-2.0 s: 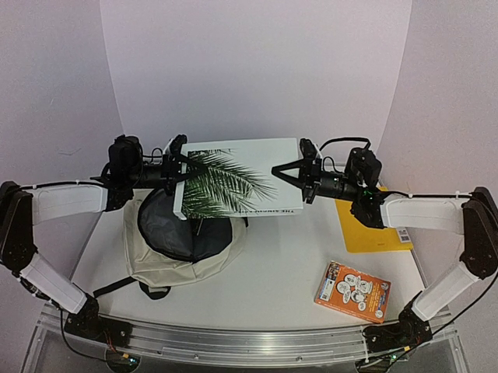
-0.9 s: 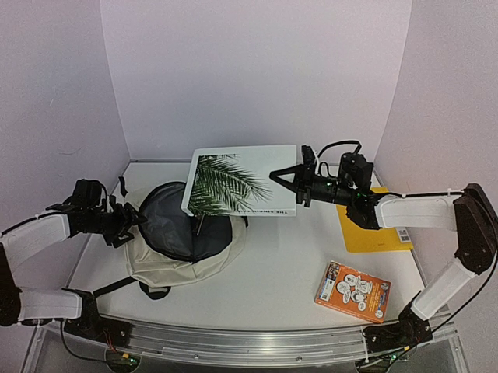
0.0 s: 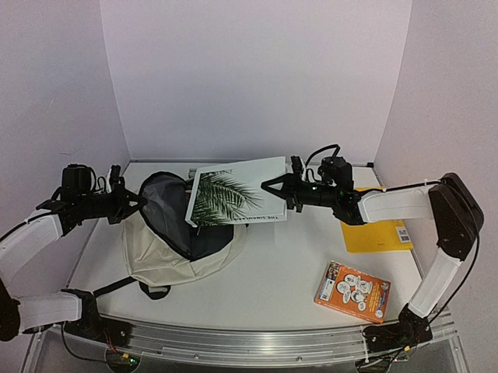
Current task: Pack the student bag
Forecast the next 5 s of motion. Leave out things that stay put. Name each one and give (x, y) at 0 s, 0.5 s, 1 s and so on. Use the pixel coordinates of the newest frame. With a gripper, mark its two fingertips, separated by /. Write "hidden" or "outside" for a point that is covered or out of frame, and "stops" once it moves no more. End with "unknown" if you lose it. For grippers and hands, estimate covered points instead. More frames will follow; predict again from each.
white book with palm leaf cover: (238, 194) (228, 199) (211, 209) (183, 221) (164, 228) (160, 231) (163, 234) stops
cream backpack: (183, 232) (180, 230) (176, 227) (173, 228) (171, 229) (171, 229) (174, 231) (175, 233) stops
robot's left gripper: (145, 201)/(146, 201) (148, 187)/(148, 186) (155, 171)/(155, 171) (186, 175)/(186, 175) (205, 182)/(205, 181) (203, 178)/(203, 177) (164, 185)/(164, 185) (152, 195)/(153, 194) (138, 226)/(139, 225) (125, 230)/(139, 212) (116, 219)/(136, 198)
robot's right gripper: (263, 186)/(265, 192) (251, 192)/(254, 196) (231, 200)/(234, 204) (200, 214)/(203, 217) (180, 224)/(184, 228) (179, 231)/(187, 237) (193, 211)/(213, 218) (219, 175)/(248, 178) (290, 184)/(317, 192) (325, 230)/(346, 239) (336, 258)/(364, 268)

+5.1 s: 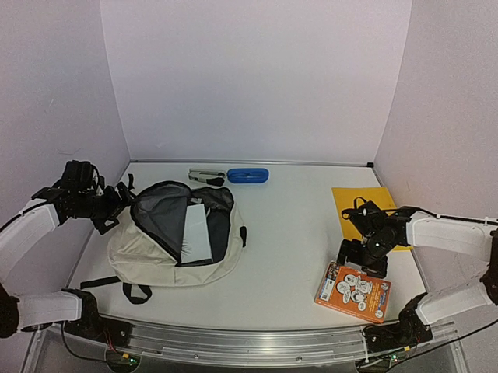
orange book: (352, 291) (344, 286) (322, 272) (321, 271) (321, 271) (321, 271) (318, 270) (301, 264) (299, 263) (297, 263) (294, 262)
robot's left gripper: (118, 221)/(138, 199) (121, 220)/(141, 199) (120, 215)/(140, 194) (120, 213)/(140, 192) (118, 209)/(138, 189) (111, 197)/(133, 178) (114, 197)/(136, 178) (166, 195)/(186, 182) (255, 220)/(273, 211) (270, 247)/(283, 240) (273, 261)/(284, 253)
robot's right gripper: (338, 264)/(367, 274) (324, 262)/(351, 271) (290, 244)/(317, 253) (330, 240)/(356, 256) (333, 251)/(354, 268) (335, 253)/(355, 270) (338, 258)/(356, 273) (310, 234)/(325, 245) (309, 229)/(328, 242) (314, 252)/(329, 262) (307, 252)/(320, 262)

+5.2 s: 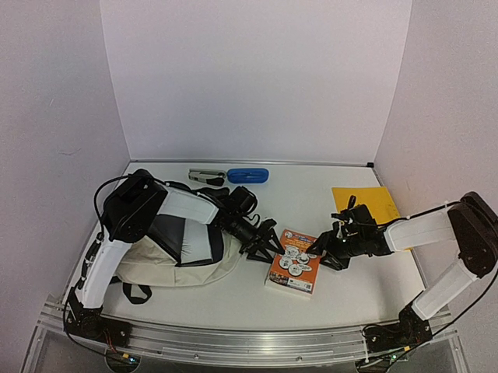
orange book: (293, 262) (296, 260) (297, 250) (293, 205) (293, 199) (293, 200) (293, 201) (291, 204) (289, 207) (271, 205) (235, 197)
robot's left gripper: (274, 262)/(284, 254) (279, 259)/(283, 255) (280, 255)/(283, 252) (272, 207)/(274, 204) (270, 204)/(271, 202) (271, 203)/(272, 201) (271, 203)/(273, 200) (214, 198)/(229, 185) (128, 208)/(148, 188) (132, 217)/(143, 203) (141, 188)/(141, 187)
robot's right gripper: (307, 251)/(319, 261) (308, 248)/(319, 258) (307, 241)/(322, 257) (313, 198)/(326, 218) (301, 198)/(306, 209) (300, 193)/(302, 204) (298, 197)/(299, 201) (308, 210)/(311, 213) (299, 207)/(303, 210) (288, 199)/(292, 202) (250, 185)/(254, 188)

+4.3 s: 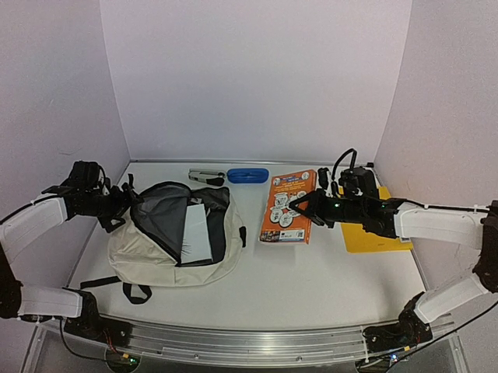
white book with palm leaf cover: (163, 235) (162, 233) (161, 232) (158, 233) (156, 233) (153, 234) (174, 238) (203, 237) stops
cream backpack: (176, 235) (174, 231) (172, 228) (168, 229) (165, 230) (161, 231) (181, 235) (212, 234) stops
orange book: (288, 208) (252, 201) (217, 194) (201, 202) (185, 209) (168, 217) (184, 224) (208, 230) stops
robot's left gripper: (125, 220)/(142, 200) (142, 203)/(143, 203) (141, 173)/(141, 173) (145, 167)/(145, 166) (161, 166)/(161, 165) (174, 166)/(174, 166) (216, 171)/(216, 171) (254, 175)/(254, 175) (228, 169)/(228, 168) (219, 168)/(219, 168) (218, 170)/(218, 170)
robot's right gripper: (292, 205)/(296, 208) (270, 184)/(274, 187) (218, 190)/(222, 194) (201, 218)/(204, 221) (188, 214)/(192, 217) (174, 218)/(179, 220) (192, 223)/(196, 225) (214, 228)/(219, 230) (212, 228)/(222, 234) (233, 222)/(251, 228) (230, 230)/(240, 233)

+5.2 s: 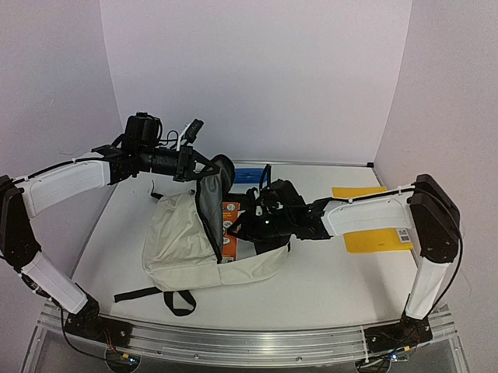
white book with palm leaf cover: (204, 237) (196, 237) (184, 236) stops
cream backpack: (213, 232) (204, 232) (193, 231) stops
orange book: (212, 232) (191, 232) hidden hidden hidden hidden hidden hidden hidden hidden hidden
robot's left gripper: (218, 170)/(218, 170) (218, 170)/(218, 170) (220, 173)/(221, 173) (180, 175)/(180, 175) (163, 211)/(166, 208) (144, 210)/(165, 193) (135, 201)/(156, 185) stops
robot's right gripper: (229, 232)/(237, 235) (211, 234)/(218, 237) (189, 232)/(195, 235) (229, 199)/(249, 206) (327, 202)/(348, 220) (389, 222)/(400, 247) (403, 231)/(408, 250) (403, 233)/(408, 250) (402, 234)/(406, 249) (400, 235)/(404, 249) (399, 238)/(400, 244)

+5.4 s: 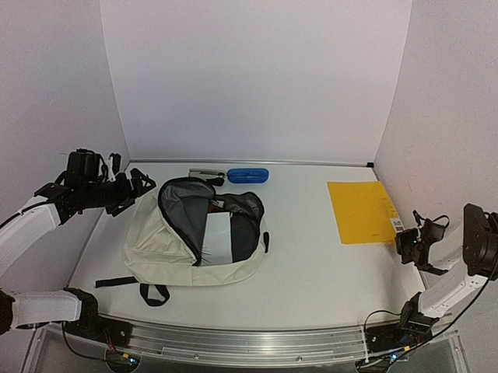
yellow folder: (364, 212) (363, 210) (363, 208) (363, 208) (363, 208) (357, 205) (346, 200) (327, 198) (308, 205) (309, 195) (319, 186)
robot's left gripper: (134, 200)/(154, 184) (132, 195)/(152, 179) (138, 188)/(157, 172) (140, 182)/(158, 167) (138, 181)/(156, 166) (137, 184)/(155, 168) (137, 184)/(155, 169) (139, 185)/(156, 170) (153, 190)/(171, 175) (173, 175)/(191, 160) (193, 175)/(210, 162)
robot's right gripper: (399, 237)/(399, 237) (409, 215)/(409, 215) (400, 204)/(400, 204) (394, 214)/(401, 226) (392, 214)/(407, 227) (381, 215)/(396, 224) (362, 215)/(373, 220) (358, 216)/(360, 217) (337, 224)/(338, 224) (341, 202)/(341, 202) (350, 180)/(351, 180)

